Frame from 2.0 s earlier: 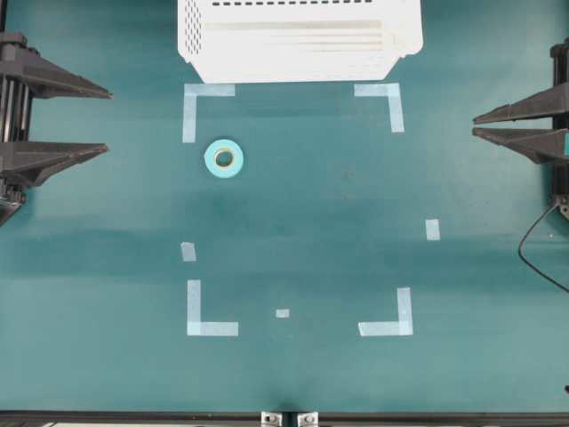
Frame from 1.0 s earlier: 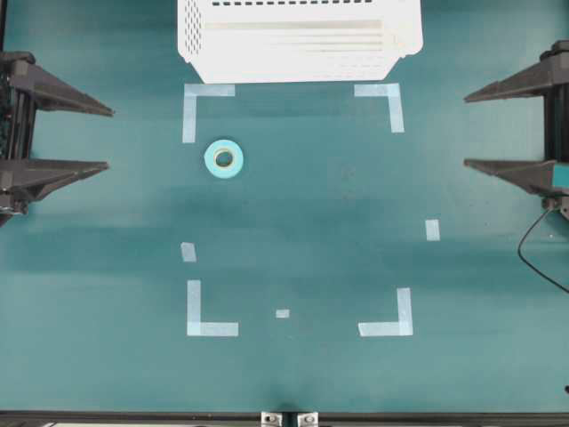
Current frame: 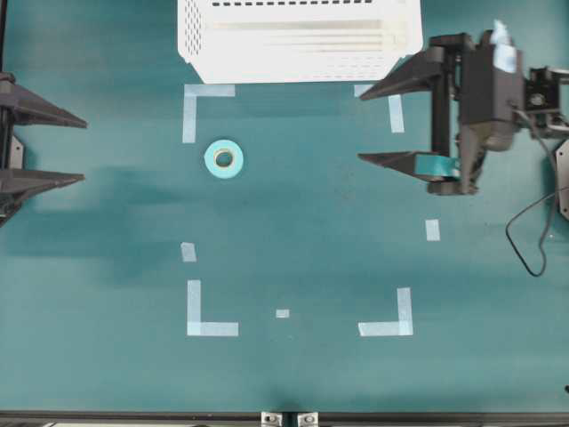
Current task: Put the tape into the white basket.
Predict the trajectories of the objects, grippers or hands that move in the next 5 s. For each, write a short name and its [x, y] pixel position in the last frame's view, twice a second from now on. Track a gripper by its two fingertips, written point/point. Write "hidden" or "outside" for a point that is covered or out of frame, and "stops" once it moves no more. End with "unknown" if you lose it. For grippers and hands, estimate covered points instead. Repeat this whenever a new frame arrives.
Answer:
robot's left gripper: [87, 130]/[84, 163] [85, 151]/[85, 151] [81, 153]/[81, 153] stops
robot's right gripper: [368, 163]/[370, 93] [317, 156]/[322, 89] [279, 157]/[285, 93] [263, 157]/[270, 96] [257, 159]/[264, 101] [248, 162]/[255, 105] [244, 166]/[251, 108] [238, 169]/[245, 112] [230, 171]/[238, 116] [224, 181]/[231, 126] [221, 182]/[228, 128]

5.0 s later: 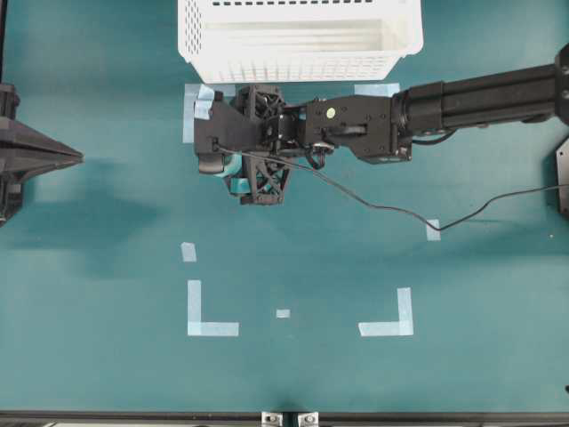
teal tape roll: [223, 157] [222, 157] [221, 156] [220, 149] [220, 139] [221, 130] [233, 103] [257, 59] [292, 21] [314, 2] [315, 33]
robot's right gripper: [222, 182]/[228, 128] [218, 182]/[225, 128] [217, 173]/[222, 135] [218, 168]/[223, 130] [216, 161]/[221, 119] [216, 147]/[221, 103] [224, 131]/[231, 86] [257, 58]/[271, 15] [293, 13]/outside [302, 6]/outside [310, 17]/outside

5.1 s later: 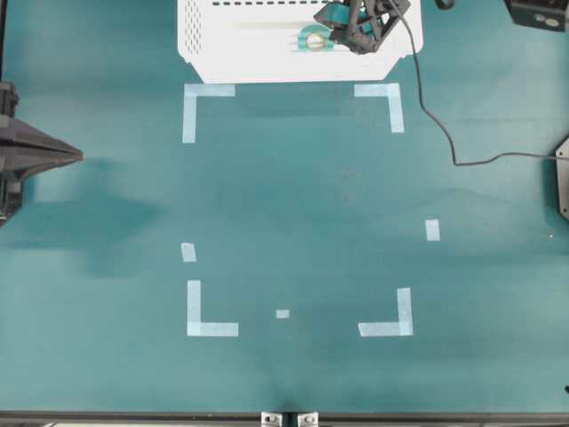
robot's right gripper: [312, 16]/outside [313, 41]/outside [323, 99]/[336, 39] [343, 152]/[347, 91] [390, 150]/[393, 85] [455, 152]/[458, 85] [497, 157]/[499, 93] [503, 163]/[505, 101] [498, 175]/[500, 118] [498, 178]/[500, 123] [500, 187]/[499, 132]

